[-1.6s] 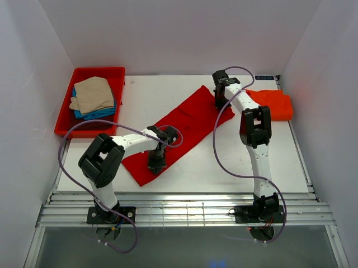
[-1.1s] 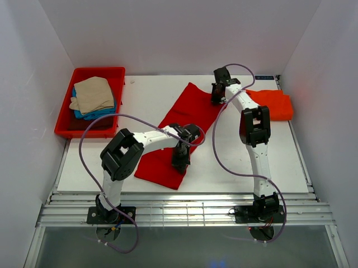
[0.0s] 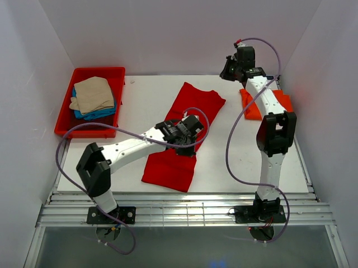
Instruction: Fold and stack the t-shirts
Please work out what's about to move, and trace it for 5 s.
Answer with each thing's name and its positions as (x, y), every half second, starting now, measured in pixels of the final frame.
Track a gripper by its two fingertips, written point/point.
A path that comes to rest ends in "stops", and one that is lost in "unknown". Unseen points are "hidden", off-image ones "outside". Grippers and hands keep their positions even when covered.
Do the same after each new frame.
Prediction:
red t-shirt: (183, 138) (183, 138) (183, 138) (184, 138) (187, 138) (191, 135) stops
robot's left gripper: (191, 156)/(191, 156) (171, 175)/(171, 175) (173, 180)/(173, 180) (174, 182)/(174, 182) (187, 181)/(187, 181) (197, 176)/(197, 176) (210, 151)/(210, 151) (170, 166)/(178, 167) (166, 176)/(175, 177) (164, 182)/(173, 183) (168, 182)/(173, 182)
robot's right gripper: (220, 76)/(220, 76) (208, 111)/(208, 111) (212, 115)/(212, 115) (211, 111)/(211, 111) (210, 106)/(210, 106) (207, 103)/(207, 103) (208, 95)/(211, 95) (212, 131)/(221, 130) (211, 171)/(219, 169) (208, 183)/(215, 182) (210, 187)/(214, 186)

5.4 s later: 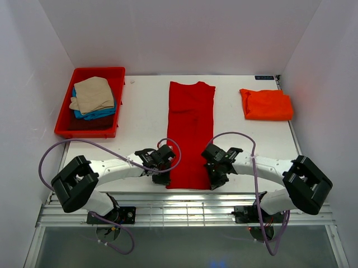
red t-shirt: (191, 136) (189, 141) (188, 132) (188, 127) (188, 123) (188, 122) stops
robot's left gripper: (169, 185)/(169, 185) (172, 184)/(172, 184) (172, 164)/(172, 164) (170, 146)/(170, 146) (167, 131)/(167, 131) (170, 130)/(170, 130) (159, 121)/(167, 120) (181, 123)/(181, 123) (169, 148)/(177, 148) (157, 149)/(166, 148) (151, 142)/(160, 141)
robot's right gripper: (212, 188)/(212, 188) (212, 187)/(212, 187) (205, 162)/(205, 162) (206, 142)/(206, 142) (204, 128)/(204, 128) (209, 125)/(209, 125) (208, 119)/(213, 117) (201, 108)/(201, 108) (202, 144)/(208, 143) (205, 150)/(212, 150) (199, 147)/(207, 147)

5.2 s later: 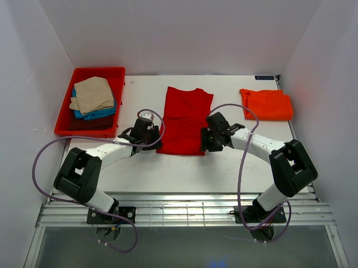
red t-shirt: (185, 122) (185, 122) (185, 122) (185, 122) (185, 122) (185, 123) (188, 138) (190, 145) (190, 137) (191, 131) (192, 128)
robot's left gripper: (153, 145)/(162, 144) (154, 147)/(162, 146) (154, 146)/(163, 145) (154, 146)/(162, 145) (157, 147)/(160, 147) (162, 149)/(162, 149) (170, 171)/(170, 171) (168, 171)/(168, 171) (163, 151)/(163, 151) (169, 130)/(169, 130) (168, 122)/(168, 122)
robot's right gripper: (201, 150)/(209, 150) (202, 154)/(210, 153) (201, 149)/(208, 149) (200, 152)/(208, 152) (202, 152)/(203, 152) (202, 153)/(203, 153) (211, 171)/(211, 171) (213, 169)/(213, 169) (211, 144)/(211, 144) (215, 130)/(215, 130) (213, 116)/(213, 116)

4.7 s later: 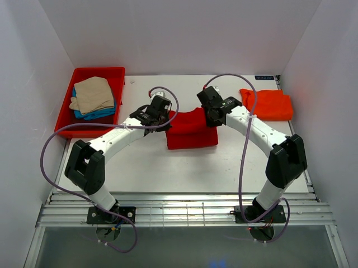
robot's left gripper: (168, 126)/(168, 126) (169, 123)/(169, 123) (168, 115)/(168, 115) (162, 116)/(169, 115) (171, 94)/(178, 92) (190, 127)/(197, 127) (190, 128)/(196, 128) (190, 128)/(195, 128) (189, 128)/(195, 128) (189, 129)/(194, 128) (179, 109)/(185, 108)
robot's right gripper: (214, 124)/(214, 124) (212, 117)/(212, 117) (209, 110)/(209, 110) (208, 108)/(215, 107) (208, 92)/(218, 91) (206, 119)/(220, 119) (204, 123)/(216, 125) (199, 121)/(210, 123) (191, 120)/(203, 120) (197, 123)/(198, 123) (210, 123)/(211, 122)

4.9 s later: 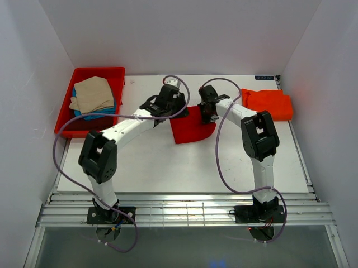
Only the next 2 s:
red t-shirt: (192, 125) (221, 112) (243, 101) (254, 101) (264, 101)
robot's left gripper: (181, 114)/(188, 113) (164, 123)/(171, 122) (157, 139)/(164, 138) (155, 142)/(162, 141) (152, 146)/(158, 145)
robot's right gripper: (206, 123)/(207, 123) (236, 112)/(237, 112) (255, 87)/(257, 87) (275, 91)/(276, 91) (280, 95)/(281, 95)

